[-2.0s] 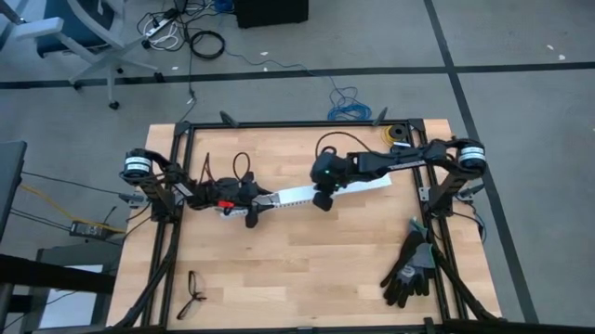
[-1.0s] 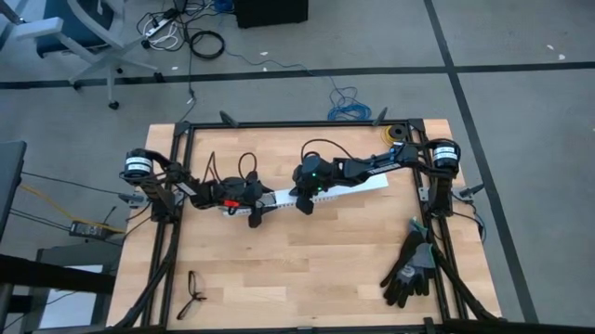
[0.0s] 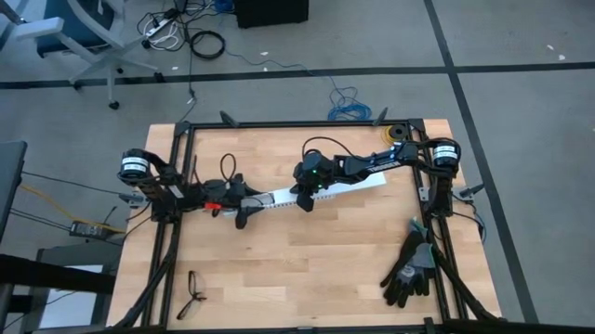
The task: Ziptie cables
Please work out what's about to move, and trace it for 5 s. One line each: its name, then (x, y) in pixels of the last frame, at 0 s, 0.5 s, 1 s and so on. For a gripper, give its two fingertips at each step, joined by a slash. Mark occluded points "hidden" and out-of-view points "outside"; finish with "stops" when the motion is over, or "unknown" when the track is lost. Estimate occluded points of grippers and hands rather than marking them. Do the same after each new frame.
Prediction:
white cable duct cover: (329, 187) (332, 188) (340, 187) stops
gray slotted cable duct: (278, 199) (281, 199) (290, 198) stops
zip-tied black cable bundle: (240, 202) (251, 199) (259, 198) stops
robot's left gripper: (263, 197)/(264, 210) (265, 196)/(267, 208) (275, 194)/(277, 205) (277, 193)/(278, 204) (278, 193)/(279, 204) (280, 192)/(281, 203) (279, 191)/(281, 203) (280, 190)/(282, 203) (280, 189)/(283, 203) (283, 185)/(285, 200) (272, 191)/(275, 207)

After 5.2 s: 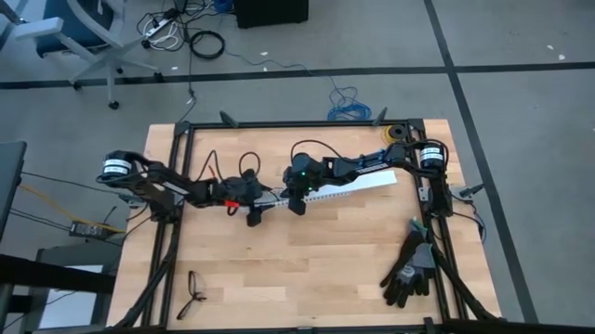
gray slotted cable duct: (293, 197) (297, 196) (299, 196) (302, 197) stops
robot's left gripper: (272, 191)/(274, 206) (280, 191)/(283, 206) (284, 190)/(287, 206) (288, 192)/(291, 207) (289, 194)/(291, 210) (291, 192)/(294, 210) (290, 195)/(292, 209) (289, 196)/(290, 209) (289, 196)/(291, 209) (289, 196)/(291, 211) (282, 199)/(284, 214)
robot's right gripper: (285, 200)/(285, 200) (286, 200)/(286, 200) (286, 200)/(286, 200) (284, 198)/(284, 198) (305, 193)/(305, 193) (313, 197)/(313, 197) (314, 197)/(314, 197) (318, 193)/(318, 193) (321, 197)/(321, 197) (313, 198)/(313, 198) (313, 198)/(313, 198)

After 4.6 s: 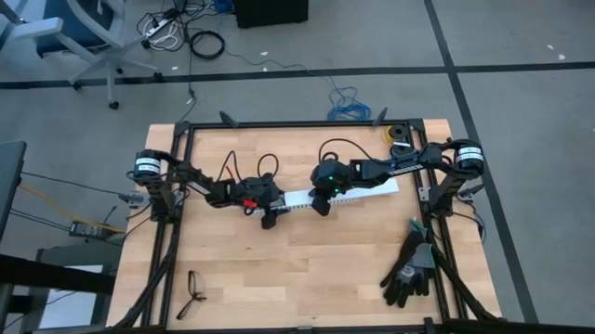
white cable duct cover: (341, 191) (338, 191) (338, 191) (339, 191) (336, 192) (329, 193) (329, 192) stops
zip-tied black cable bundle: (266, 200) (262, 201) (258, 202) (258, 202) (258, 202) (257, 202) (256, 203) (252, 206) stops
robot's left gripper: (289, 196)/(290, 212) (282, 198)/(283, 214) (277, 199)/(280, 214) (278, 199)/(280, 211) (277, 199)/(279, 211) (278, 198)/(280, 211) (278, 198)/(280, 213) (273, 202)/(275, 217) (266, 203)/(269, 219) (266, 200)/(269, 215) (263, 201)/(266, 213)
robot's right gripper: (313, 198)/(313, 198) (313, 198)/(313, 198) (312, 198)/(312, 198) (311, 197)/(311, 197) (331, 195)/(331, 195) (302, 204)/(302, 204) (302, 202)/(302, 202) (302, 203)/(302, 203) (303, 200)/(303, 200) stops

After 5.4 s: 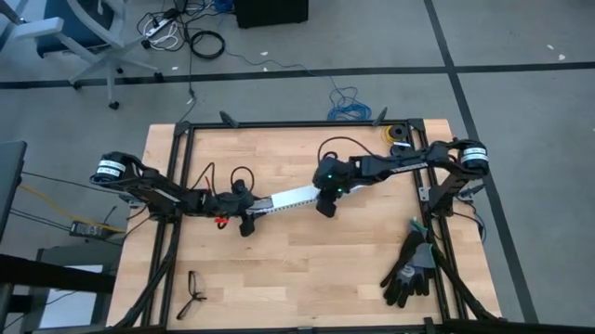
white cable duct cover: (327, 188) (327, 188) (324, 188) (319, 189) (314, 188) (312, 180) (311, 176) (313, 177) (313, 175) (309, 179) (308, 185)
gray slotted cable duct: (301, 199) (301, 198) (301, 198) (300, 198) (299, 198) (296, 193) (296, 190) (299, 189) (300, 186) (301, 187) (304, 190)
robot's right gripper: (312, 198)/(312, 198) (287, 207)/(287, 207) (312, 194)/(312, 194) (287, 199)/(287, 199) (288, 199)/(288, 199) (292, 193)/(292, 193) (292, 190)/(292, 190) (292, 192)/(292, 192) (294, 193)/(294, 193) (302, 184)/(302, 184) (278, 197)/(278, 197)

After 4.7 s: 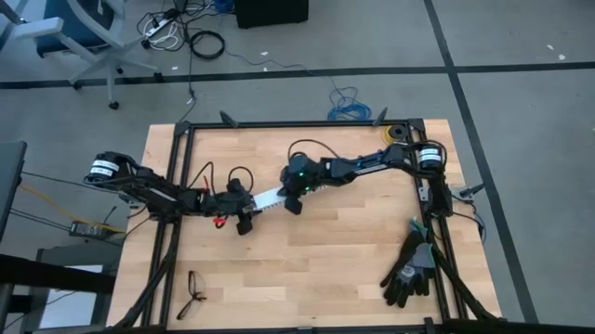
robot's left gripper: (259, 198)/(263, 211) (260, 200)/(263, 212) (261, 204)/(263, 217) (261, 204)/(263, 217) (261, 204)/(263, 217) (261, 204)/(263, 217) (261, 204)/(263, 217) (263, 200)/(265, 214) (267, 194)/(270, 212) (283, 201)/(283, 218) (285, 213)/(285, 214)
robot's right gripper: (282, 196)/(282, 196) (279, 195)/(279, 195) (288, 204)/(288, 204) (285, 206)/(285, 206) (288, 207)/(288, 207) (294, 206)/(294, 206) (294, 203)/(294, 203) (302, 199)/(302, 199) (308, 199)/(308, 199) (324, 199)/(324, 199) (326, 205)/(326, 205)

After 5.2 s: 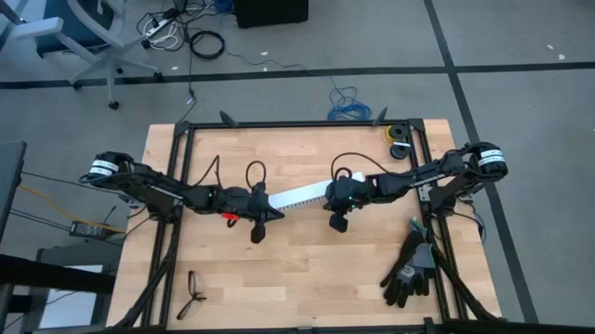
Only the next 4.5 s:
robot's left gripper: (284, 216)/(284, 216) (264, 205)/(264, 205) (246, 194)/(246, 194) (236, 189)/(236, 189) (233, 186)/(233, 186) (232, 184)/(232, 184) (233, 184)/(233, 185) (233, 181)/(233, 181) stops
robot's right gripper: (323, 207)/(323, 207) (334, 197)/(334, 197) (355, 184)/(355, 184) (365, 180)/(365, 180) (373, 167)/(373, 167) stops

